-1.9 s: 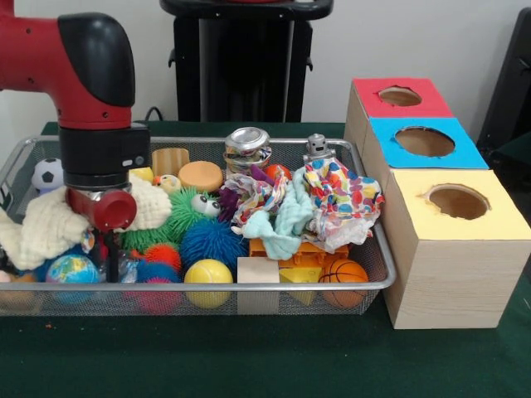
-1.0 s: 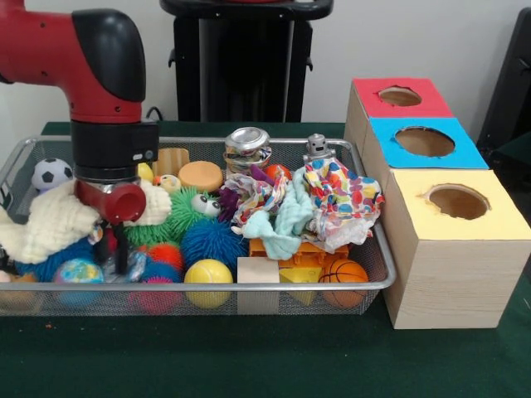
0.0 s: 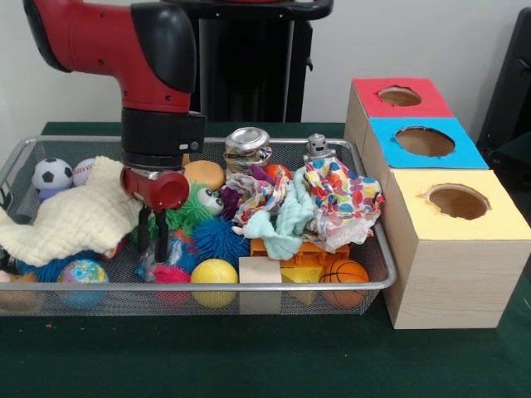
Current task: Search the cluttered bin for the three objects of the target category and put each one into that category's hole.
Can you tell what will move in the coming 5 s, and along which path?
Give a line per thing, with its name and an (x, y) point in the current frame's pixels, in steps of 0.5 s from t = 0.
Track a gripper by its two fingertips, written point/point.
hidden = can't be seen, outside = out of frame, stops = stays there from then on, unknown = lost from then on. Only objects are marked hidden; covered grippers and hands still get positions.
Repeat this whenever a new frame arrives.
crushed clear plastic bottle: (160, 260) (161, 257) (166, 255) (169, 255) (178, 247) (183, 246) (152, 261) (125, 274) stops
pink, blue and orange spiky toy: (178, 267) (178, 266) (178, 267) (177, 268) (176, 269) (172, 271) (165, 272) (157, 274) stops
gripper: (155, 258)/(141, 249) (156, 255)/(142, 246) (160, 253)/(146, 244) (161, 258)/(148, 248) (177, 245)/(159, 235) (188, 237)/(168, 228) (179, 240)/(161, 231) (144, 236)/(130, 226) (136, 240)/(124, 230) (195, 255)/(178, 246) (199, 259)/(179, 251)

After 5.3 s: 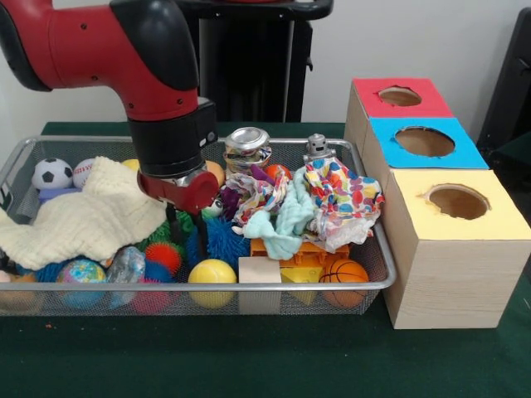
crushed clear plastic bottle: (125, 274) (125, 274) (125, 274) (125, 274) (128, 275) (125, 275) (124, 276) (111, 278) (94, 279) (85, 276) (98, 278)
globe ball: (81, 284) (81, 284) (81, 284) (81, 284) (81, 284) (76, 283) (69, 282) (56, 279) (46, 272) (42, 269) (48, 273)
gripper: (197, 254)/(177, 245) (181, 242)/(157, 234) (155, 246)/(129, 237) (144, 254)/(117, 245) (152, 259)/(126, 251) (150, 262)/(123, 254) (149, 264)/(122, 256) (136, 268)/(110, 259) (118, 270)/(93, 261) (109, 268)/(84, 259) (95, 262)/(70, 252)

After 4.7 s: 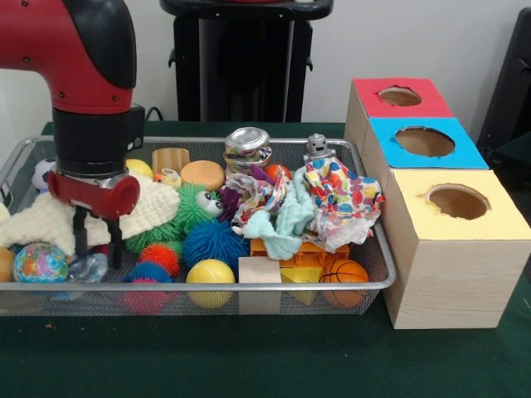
crushed clear plastic bottle: (83, 275) (109, 280) (108, 280) (109, 280) (109, 280) (109, 280) (109, 280) (109, 280) (108, 282) (104, 284) (100, 284)
globe ball: (41, 268) (52, 276) (55, 277) (59, 277) (59, 277) (59, 277) (59, 277) (59, 277) (58, 277) (50, 274) (46, 272)
gripper: (105, 266)/(80, 257) (89, 259)/(63, 250) (89, 261)/(63, 251) (102, 265)/(77, 256) (126, 268)/(99, 260) (163, 270)/(134, 263) (171, 271)/(142, 263) (146, 263)/(118, 254) (131, 268)/(104, 258) (127, 276)/(101, 266) (122, 276)/(95, 266)

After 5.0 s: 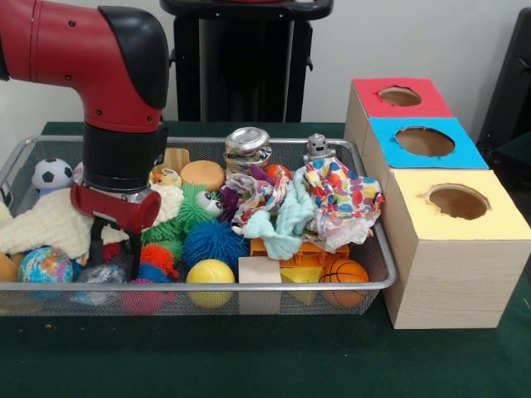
crushed clear plastic bottle: (100, 284) (100, 285) (108, 282) (118, 279) (124, 279) (133, 269) (113, 279) (109, 281) stops
pink, blue and orange spiky toy: (153, 275) (153, 275) (158, 276) (164, 276) (167, 276) (168, 274) (157, 274) stops
gripper: (122, 276)/(95, 266) (123, 278)/(97, 269) (130, 279)/(104, 269) (154, 277)/(127, 268) (156, 277)/(129, 268) (165, 265)/(138, 256) (177, 255)/(150, 246) (178, 253)/(151, 244) (167, 258)/(140, 247) (131, 257)/(105, 245) (89, 265)/(62, 251)

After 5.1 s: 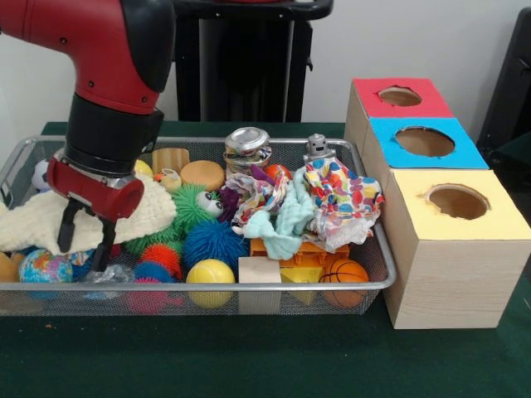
crushed clear plastic bottle: (109, 281) (109, 281) (108, 281) (109, 281) (109, 281) (108, 280) (107, 280) (96, 278) (75, 275) (71, 275) (71, 274)
globe ball: (46, 274) (47, 273) (47, 273) (47, 273) (47, 273) (46, 272) (45, 272) (40, 271) (29, 270) stops
gripper: (88, 265)/(61, 251) (108, 267)/(80, 253) (117, 270)/(88, 257) (107, 276)/(80, 263) (136, 272)/(109, 260) (152, 276)/(125, 264) (156, 282)/(129, 272) (148, 279)/(121, 268) (133, 273)/(106, 261) (128, 270)/(100, 258) (124, 269)/(97, 257)

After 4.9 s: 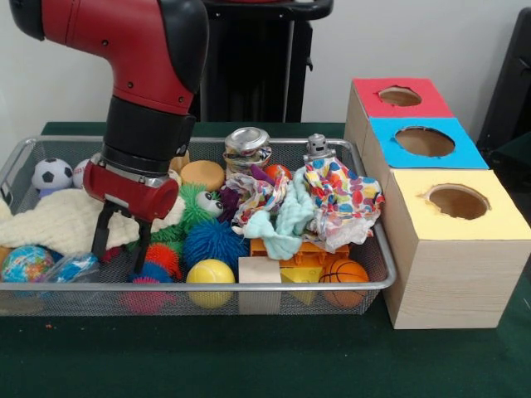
crushed clear plastic bottle: (71, 275) (71, 270) (70, 268) (72, 267) (78, 273) (82, 279) stops
gripper: (124, 269)/(97, 257) (103, 259)/(77, 245) (94, 256)/(68, 242) (82, 254)/(57, 240) (104, 246)/(79, 233) (105, 231)/(81, 217) (87, 232)/(65, 218) (96, 235)/(74, 221) (103, 238)/(81, 224) (103, 248)/(82, 235) (111, 258)/(90, 245)

